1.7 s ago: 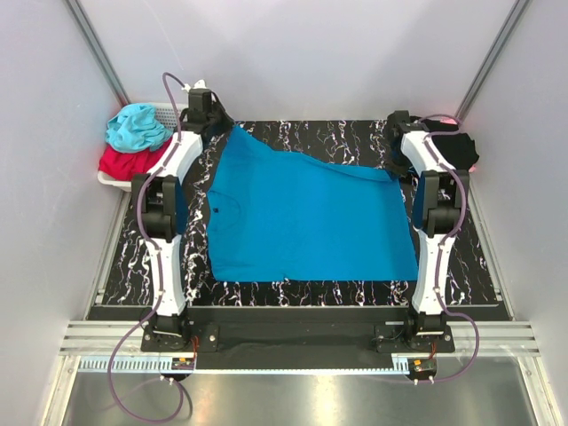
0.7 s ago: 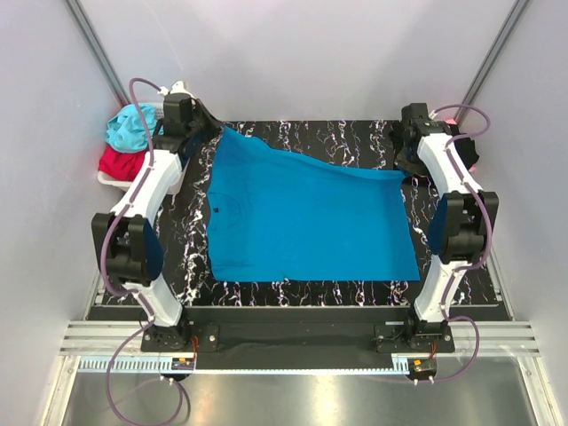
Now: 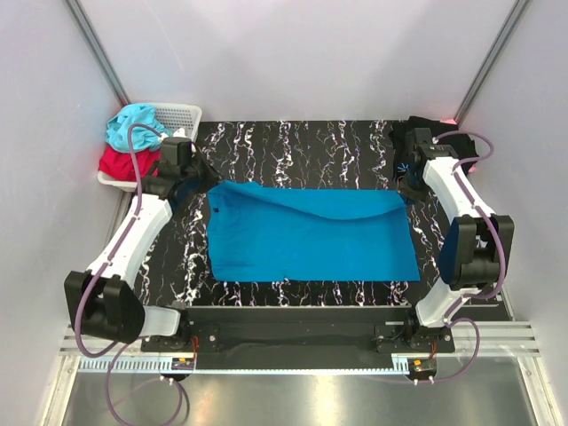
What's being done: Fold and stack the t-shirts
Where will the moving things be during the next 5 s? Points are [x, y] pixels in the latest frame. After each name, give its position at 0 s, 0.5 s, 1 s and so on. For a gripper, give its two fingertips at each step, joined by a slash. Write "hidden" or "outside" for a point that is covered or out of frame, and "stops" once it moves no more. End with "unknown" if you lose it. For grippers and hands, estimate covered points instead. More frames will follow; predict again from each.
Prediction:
robot's left gripper: [222, 178]/[222, 178] [226, 201]/[226, 201] [221, 231]/[221, 231] [214, 251]/[228, 240] [229, 231]/[241, 224] [246, 216]/[255, 209] [245, 220]/[253, 215] [255, 220]/[255, 220] [251, 259]/[265, 254] [249, 258]/[263, 253] [246, 226]/[261, 220]
robot's right gripper: [409, 203]/[409, 203] [406, 211]/[407, 212] [404, 213]/[410, 217] [401, 204]/[407, 208] [356, 201]/[360, 202] [320, 204]/[324, 205] [321, 199]/[325, 199] [323, 198]/[327, 198] [326, 197]/[330, 197] [343, 191]/[346, 191] [371, 202]/[376, 204]

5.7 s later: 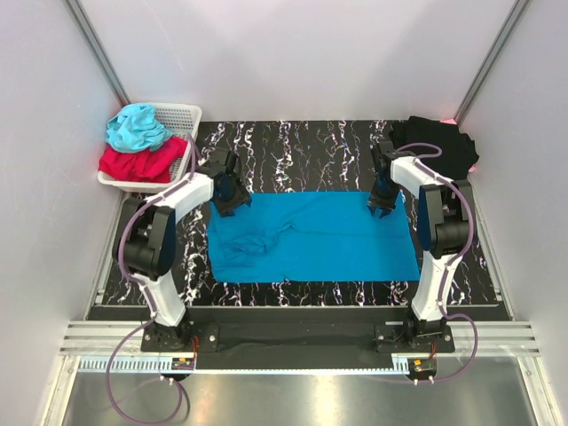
blue t-shirt: [311, 237] [310, 233] [308, 224] [307, 218] [307, 218] [306, 216] [305, 211] [304, 205] [302, 195] stops
robot's left gripper: [234, 213]/[248, 205] [233, 217]/[247, 209] [227, 196]/[241, 187] [230, 178]/[244, 170] [220, 171]/[236, 162] [223, 203]/[230, 201] [221, 211]/[231, 207] [220, 195]/[230, 192] [214, 179]/[224, 175] [199, 147]/[210, 140] [212, 231]/[221, 224]
robot's right gripper: [375, 215]/[380, 217] [372, 213]/[378, 215] [367, 198]/[375, 201] [363, 183]/[370, 186] [365, 186]/[372, 188] [372, 185]/[374, 186] [366, 197]/[372, 198] [357, 185]/[368, 187] [356, 175]/[365, 177] [364, 161]/[374, 163] [358, 201]/[369, 203]

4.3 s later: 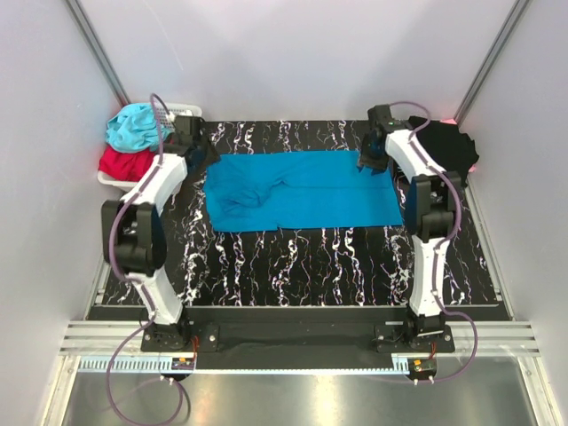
robot's left gripper: [204, 164]/[216, 158] [205, 207]/[215, 199] [213, 241]/[221, 235] [215, 231]/[223, 226] [227, 219]/[228, 218] [225, 208]/[225, 208] [210, 222]/[232, 209] [210, 236]/[223, 228] [216, 236]/[228, 230] [229, 222]/[229, 222] [224, 218]/[224, 218]
robot's right gripper: [361, 171]/[371, 174] [363, 184]/[374, 187] [357, 210]/[367, 212] [353, 208]/[364, 211] [352, 210]/[362, 213] [351, 212]/[361, 214] [347, 211]/[356, 212] stops

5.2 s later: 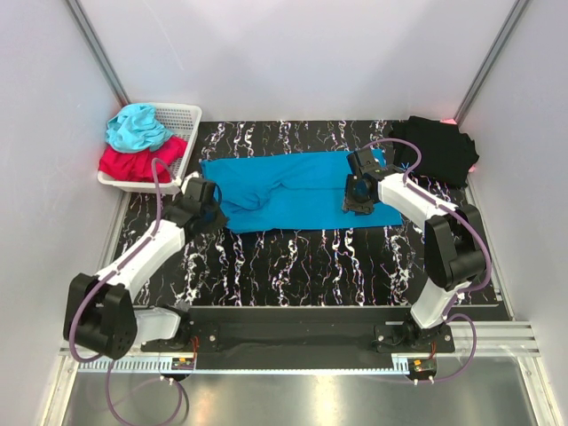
robot's left gripper: [225, 222]/[225, 222] [224, 228]/[232, 223] [219, 245]/[239, 235] [212, 254]/[224, 247] [213, 239]/[225, 233] [213, 234]/[224, 228] [212, 231]/[223, 225] [212, 236]/[223, 230] stops

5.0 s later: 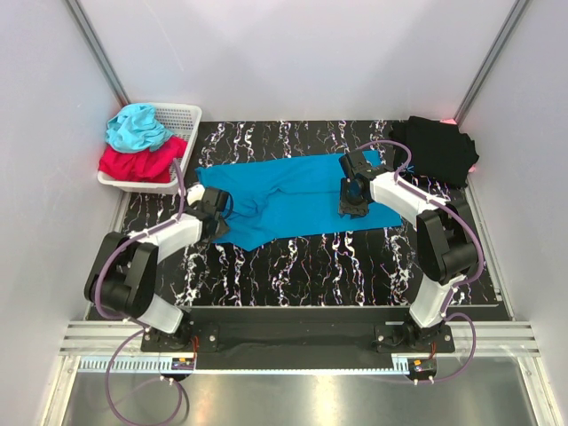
robot's left gripper: [212, 235]/[220, 231] [215, 234]/[218, 232] [214, 231]/[217, 229] [217, 230]/[217, 230] [222, 228]/[222, 228] [222, 235]/[222, 235] [220, 238]/[220, 238] [220, 239]/[220, 239] [222, 240]/[222, 240] [222, 240]/[222, 240] [225, 231]/[225, 231]
robot's right gripper: [343, 216]/[350, 217] [343, 215]/[351, 216] [344, 215]/[351, 216] [346, 215]/[354, 216] [363, 219]/[374, 221] [392, 220]/[403, 225] [395, 228]/[405, 233] [394, 225]/[402, 229] [396, 213]/[404, 217] [393, 222]/[400, 226] [392, 222]/[399, 225]

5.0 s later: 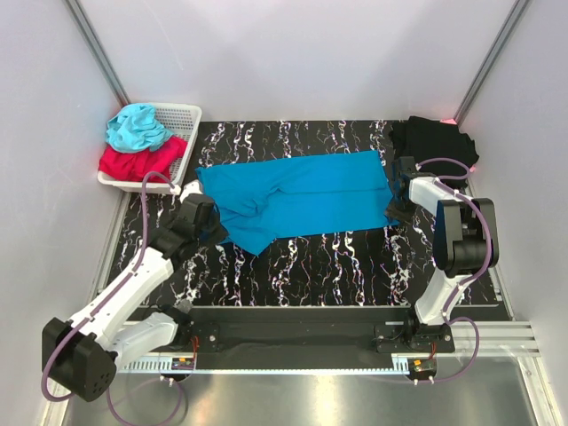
robot's left gripper: [225, 230]/[225, 230] [225, 228]/[225, 228] [216, 209]/[216, 209] [212, 213]/[212, 213] [201, 222]/[201, 222] [203, 211]/[203, 211] [207, 197]/[207, 197] [203, 192]/[203, 192] [206, 192]/[206, 192] [208, 190]/[208, 190] [211, 182]/[211, 182]
robot's right gripper: [392, 222]/[398, 225] [394, 221]/[394, 221] [401, 209]/[401, 209] [403, 208]/[403, 208] [407, 213]/[407, 213] [406, 206]/[406, 206] [401, 199]/[401, 199] [392, 194]/[392, 194] [388, 190]/[388, 190] [384, 171]/[389, 173] [378, 178]/[385, 181]

